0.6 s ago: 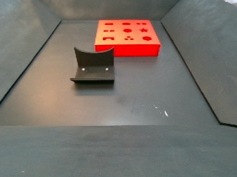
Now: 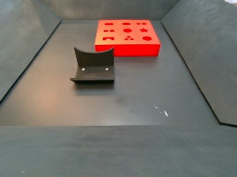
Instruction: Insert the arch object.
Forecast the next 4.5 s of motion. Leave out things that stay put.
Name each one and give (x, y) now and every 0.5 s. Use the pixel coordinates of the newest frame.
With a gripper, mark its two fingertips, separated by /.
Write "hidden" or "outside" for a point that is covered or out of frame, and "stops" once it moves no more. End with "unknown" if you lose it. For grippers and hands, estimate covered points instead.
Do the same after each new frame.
blue arch peg: hidden hidden (111, 4) (107, 9) (99, 14) (98, 14) (101, 18) (105, 21) (107, 24) (109, 27)
robot gripper: outside outside (114, 2)/(110, 0) (108, 6)/(105, 5) (100, 11)/(98, 10) (97, 12)/(98, 10) (101, 17)/(101, 14) (105, 20)/(105, 17) (107, 22)/(107, 20) (109, 25)/(109, 22)

